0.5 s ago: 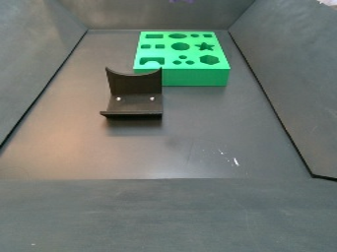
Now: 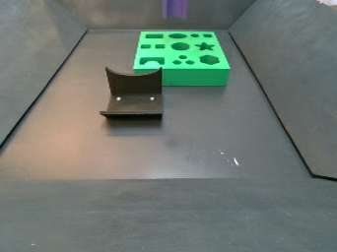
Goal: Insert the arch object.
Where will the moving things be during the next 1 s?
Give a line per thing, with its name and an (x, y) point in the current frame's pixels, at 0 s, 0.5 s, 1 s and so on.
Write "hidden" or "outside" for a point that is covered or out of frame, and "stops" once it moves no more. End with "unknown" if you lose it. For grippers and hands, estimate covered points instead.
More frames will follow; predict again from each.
purple arch piece: (175, 8) (164, 21) (154, 26)

